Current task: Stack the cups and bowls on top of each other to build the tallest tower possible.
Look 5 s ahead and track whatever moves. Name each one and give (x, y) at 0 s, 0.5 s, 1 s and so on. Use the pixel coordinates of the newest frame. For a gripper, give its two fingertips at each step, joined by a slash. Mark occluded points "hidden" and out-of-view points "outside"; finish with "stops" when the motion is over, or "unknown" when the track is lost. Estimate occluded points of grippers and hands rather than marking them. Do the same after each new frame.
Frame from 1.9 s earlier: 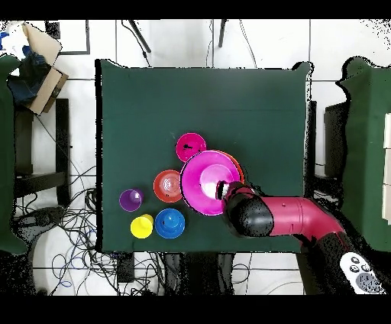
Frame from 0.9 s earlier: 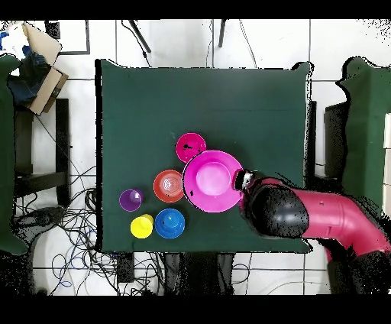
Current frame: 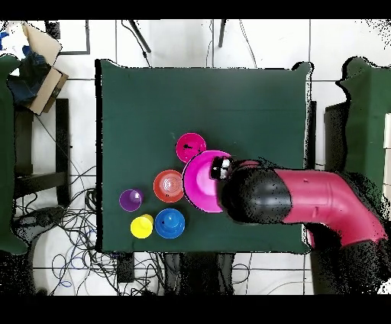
gripper: (226, 159)/(241, 162) (206, 147)/(222, 149) (200, 144)/(216, 146) (196, 145)/(212, 147) (192, 146)/(208, 147) (188, 147)/(204, 148) (172, 149)/(188, 149) (157, 153)/(172, 153) (148, 153)/(163, 153) (157, 154)/(171, 155) (163, 161)/(177, 163)

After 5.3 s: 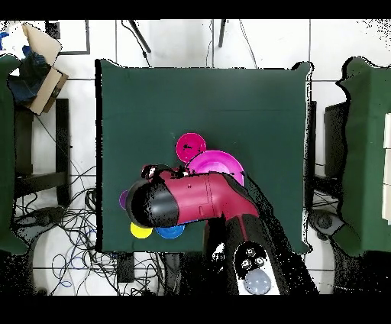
gripper: (165, 165)/(179, 167) (167, 168)/(181, 170) (168, 170)/(182, 172) (169, 172)/(183, 174) (172, 175)/(186, 177) (175, 177)/(189, 179) (176, 183)/(189, 185) (175, 197)/(187, 200) (175, 208)/(187, 210) (172, 212)/(184, 214) (171, 218)/(183, 220)

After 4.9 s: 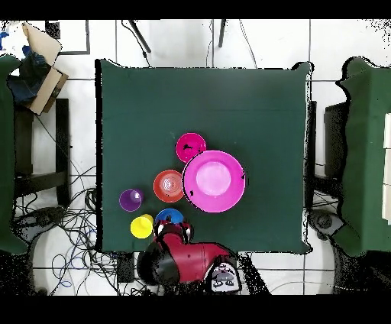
gripper: (171, 216)/(183, 218) (174, 227)/(185, 229) (176, 232)/(187, 234) (174, 234)/(185, 236) (172, 236)/(183, 238) (172, 241)/(183, 242) (171, 239)/(181, 240) (168, 222)/(179, 225) (168, 219)/(179, 221) (169, 225)/(179, 228) (170, 232)/(181, 234)

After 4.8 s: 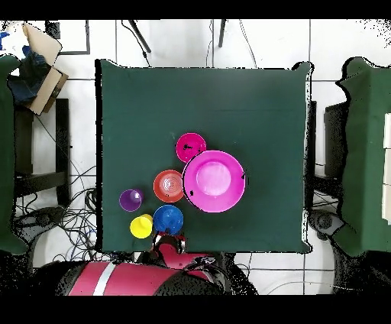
small blue bowl: (168, 219) (168, 227) (168, 227) (168, 223) (167, 220) (167, 219) (167, 219) (167, 219) (165, 222) (161, 224) (160, 222)
yellow cup: (142, 226) (142, 226) (142, 226) (142, 226) (142, 226) (141, 226) (141, 226) (141, 226) (136, 228) (121, 237) (122, 241)
gripper: (169, 230)/(180, 232) (170, 233)/(181, 236) (170, 233)/(181, 236) (170, 230)/(181, 233) (170, 224)/(180, 226) (168, 223)/(179, 226) (169, 224)/(179, 227) (169, 226)/(179, 228) (172, 225)/(175, 226) stops

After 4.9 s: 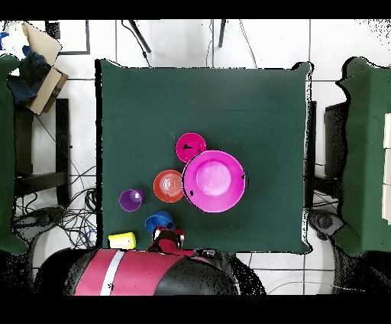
small blue bowl: (160, 224) (161, 216) (163, 212) (164, 212) (170, 208) (182, 201) (199, 195) (205, 186) (207, 181) (205, 183) (201, 188)
gripper: (171, 223)/(174, 224) (173, 216)/(173, 216) (175, 214)/(175, 214) (178, 218)/(178, 218) (183, 211)/(183, 211) (200, 208)/(200, 208) (217, 200)/(217, 200) (220, 189)/(220, 189) (222, 184)/(222, 184) (219, 187)/(219, 187) (213, 193)/(213, 193)

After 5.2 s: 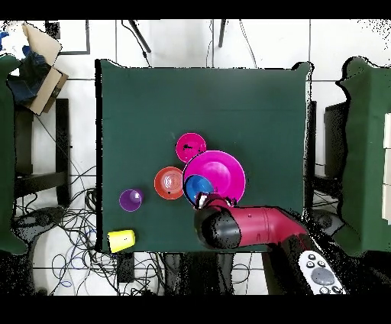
small blue bowl: (199, 190) (201, 190) (202, 190) (205, 185) (206, 183) (205, 183) (205, 183) (205, 183) hidden (205, 183) (205, 183)
gripper: (212, 194)/(212, 194) (214, 193)/(214, 193) (214, 193)/(214, 193) (214, 194)/(215, 194) (208, 194)/(219, 196) (209, 191)/(221, 193) (207, 180)/(219, 183) (207, 166)/(220, 169) (198, 150)/(211, 153) (177, 145)/(190, 147) (162, 142)/(176, 143)

